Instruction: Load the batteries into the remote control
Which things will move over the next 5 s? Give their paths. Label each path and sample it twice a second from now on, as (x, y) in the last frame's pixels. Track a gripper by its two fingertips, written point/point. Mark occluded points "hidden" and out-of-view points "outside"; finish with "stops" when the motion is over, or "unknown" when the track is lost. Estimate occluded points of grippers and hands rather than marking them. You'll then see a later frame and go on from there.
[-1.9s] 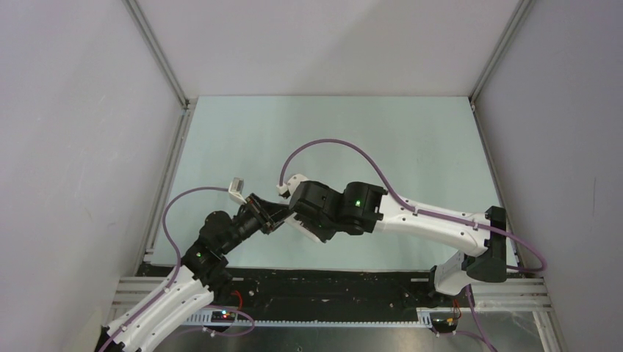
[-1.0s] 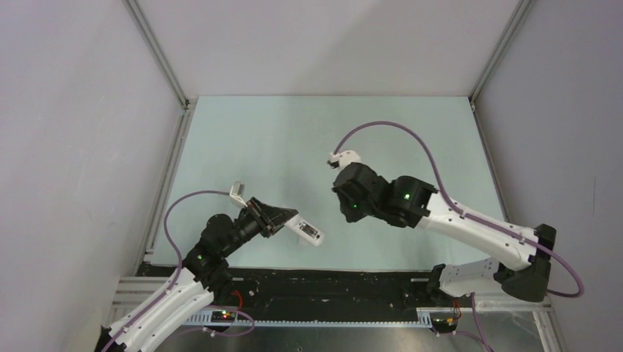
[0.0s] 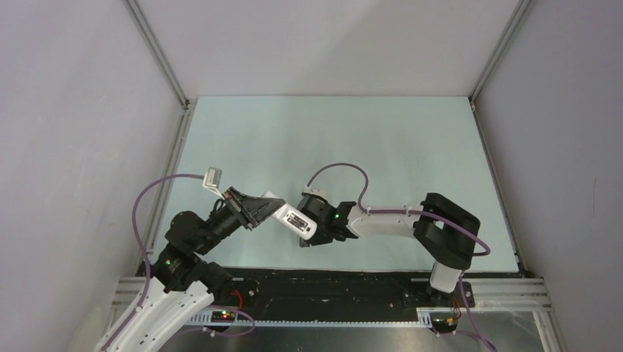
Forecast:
robot's right gripper: (301, 243)/(313, 241) (297, 240)/(306, 239) (295, 236)/(306, 235) (296, 233)/(306, 233) (297, 231)/(303, 231) (296, 232)/(304, 231) (297, 233)/(304, 231) (298, 232)/(307, 230) (301, 232)/(306, 231) (301, 231)/(305, 230) (307, 230)/(312, 229)

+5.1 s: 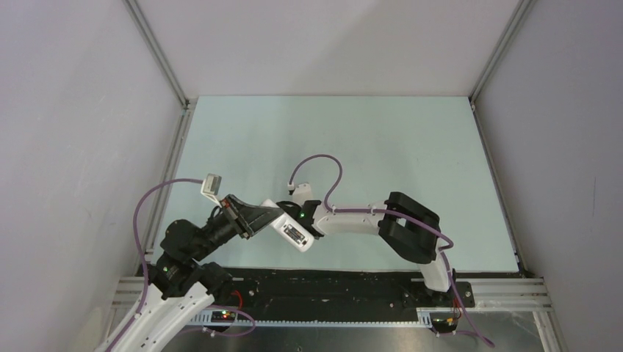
robot's right gripper: (309, 230)/(314, 229) (353, 231)/(353, 231) (359, 229)/(359, 229) (343, 227)/(356, 223) (330, 234)/(342, 229) (331, 234)/(344, 230) (333, 233)/(346, 229) (333, 233)/(347, 229) (330, 234)/(341, 230) stops

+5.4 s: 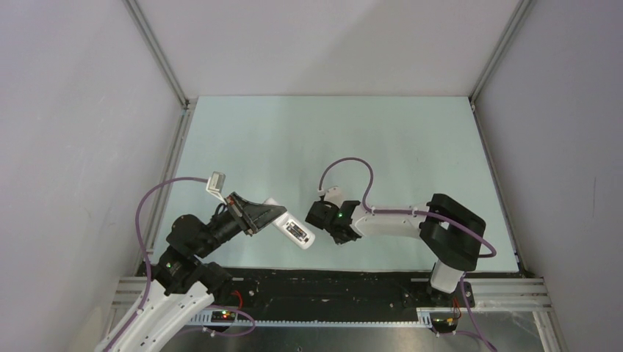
robot's right gripper: (347, 234)/(347, 234) (353, 232)/(353, 232) (337, 226)/(337, 226) (331, 227)/(336, 226) (334, 231)/(342, 230) stops

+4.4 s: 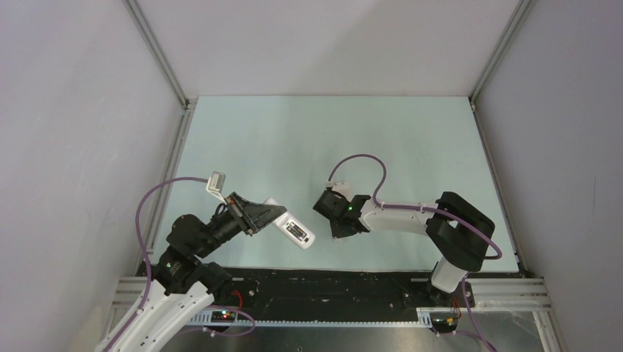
robot's right gripper: (340, 232)/(340, 232) (339, 232)/(339, 232) (338, 232)/(340, 231) (342, 235)/(349, 234) (332, 233)/(346, 231) (335, 235)/(349, 232) (338, 235)/(353, 232) (333, 233)/(348, 231) (333, 234)/(342, 232) stops

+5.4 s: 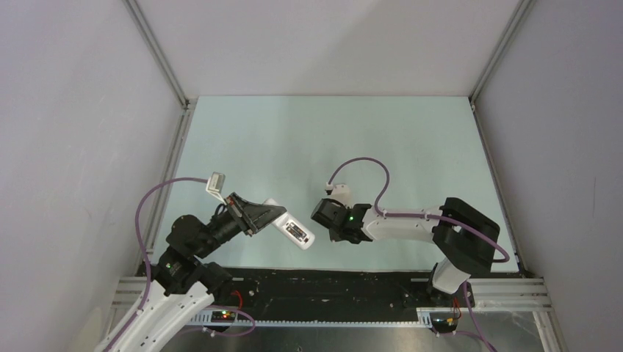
robot's right gripper: (337, 232)/(337, 232) (353, 232)/(353, 232) (365, 230)/(365, 230) (362, 233)/(362, 233) (350, 237)/(356, 234) (335, 233)/(349, 228) (366, 230)/(373, 229) (369, 237)/(369, 237) (356, 242)/(356, 242) (337, 233)/(337, 233) (341, 221)/(341, 221)

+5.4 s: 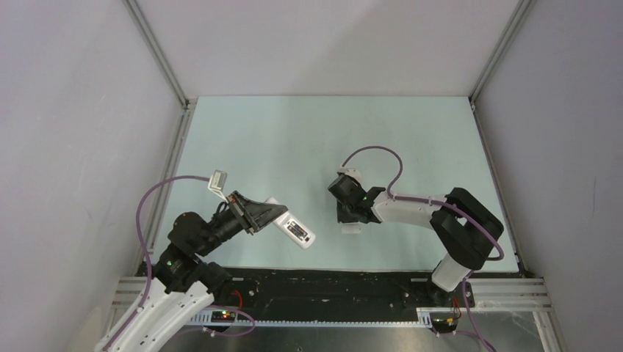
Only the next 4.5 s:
robot's right gripper: (341, 217)/(341, 217) (349, 215)/(349, 215) (356, 220)/(356, 220) (356, 229)/(356, 229) (354, 236)/(354, 236) (359, 240)/(361, 240) (348, 236)/(370, 231) (339, 243)/(358, 234) (339, 243)/(352, 237) (338, 244)/(350, 239)

